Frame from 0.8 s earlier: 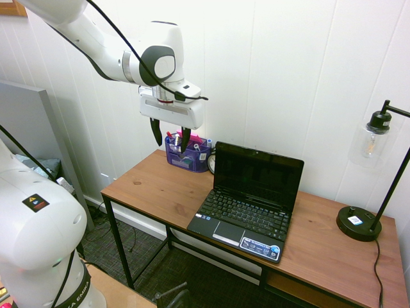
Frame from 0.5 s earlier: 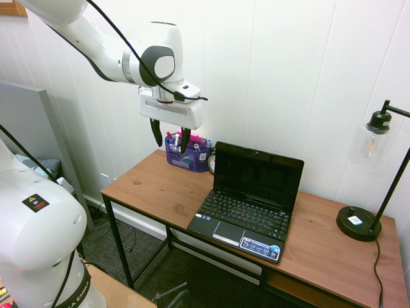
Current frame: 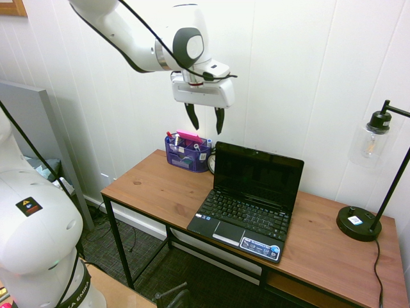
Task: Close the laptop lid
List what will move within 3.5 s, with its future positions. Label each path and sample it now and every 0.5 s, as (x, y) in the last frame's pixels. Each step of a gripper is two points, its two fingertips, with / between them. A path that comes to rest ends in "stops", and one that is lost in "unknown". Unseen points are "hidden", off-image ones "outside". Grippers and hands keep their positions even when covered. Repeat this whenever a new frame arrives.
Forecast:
black laptop: (247, 202) (247, 202) (247, 202) (247, 202) (247, 202) (247, 202) (246, 205) (242, 218)
gripper: (216, 133)/(196, 129) (253, 135)/(233, 130) (265, 150)/(247, 144) (268, 156)/(254, 151) (266, 155)/(259, 153) (262, 156)/(262, 155) (258, 164)/(258, 164) (252, 187)/(252, 187)

